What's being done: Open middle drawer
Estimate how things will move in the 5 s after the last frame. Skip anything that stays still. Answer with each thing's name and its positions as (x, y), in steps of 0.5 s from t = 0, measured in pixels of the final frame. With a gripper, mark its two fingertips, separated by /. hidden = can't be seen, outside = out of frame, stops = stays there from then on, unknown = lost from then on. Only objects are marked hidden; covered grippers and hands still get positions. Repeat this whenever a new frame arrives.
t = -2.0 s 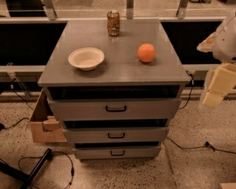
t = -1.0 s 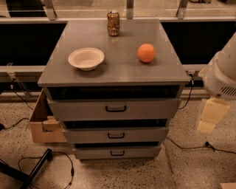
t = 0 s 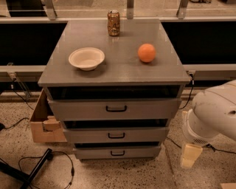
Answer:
robot gripper: (184, 114)/(185, 167) (175, 119)/(178, 169) (166, 124)/(170, 171) (155, 127)/(160, 171) (150, 129)/(155, 171) (147, 129)/(151, 168) (141, 128)/(145, 163) (138, 126)/(143, 157) (140, 131)/(143, 150) (143, 137)/(144, 144) (147, 140)/(148, 144)

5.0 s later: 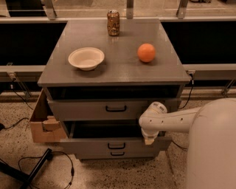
grey drawer with black handle: (116, 138) (116, 137) (116, 136) (116, 136) (116, 138) (116, 141) (116, 143) (116, 144) stops
robot gripper: (147, 140)/(148, 144) (147, 137)/(149, 147) (147, 132)/(149, 152) (145, 128)/(150, 157) (145, 139)/(148, 161) (146, 149)/(147, 162) (147, 151)/(148, 156) (147, 152)/(148, 159) (147, 152)/(147, 161) (147, 152)/(147, 163) (146, 141)/(147, 174)

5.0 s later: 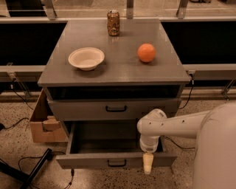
grey drawer with black handle: (116, 145) (116, 145) (116, 148) (117, 153) (117, 156) (117, 157) (117, 158) (117, 161) stops
robot gripper: (146, 141)/(147, 174) (147, 147)/(148, 177) (149, 169)/(149, 186) (151, 173)/(151, 183) (150, 168)/(150, 188) outside outside outside outside outside outside

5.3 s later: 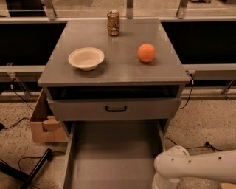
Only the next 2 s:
robot gripper: outside (171, 174)/(177, 188) (173, 172)/(181, 188) (181, 162)/(189, 188) (201, 139)/(214, 188)

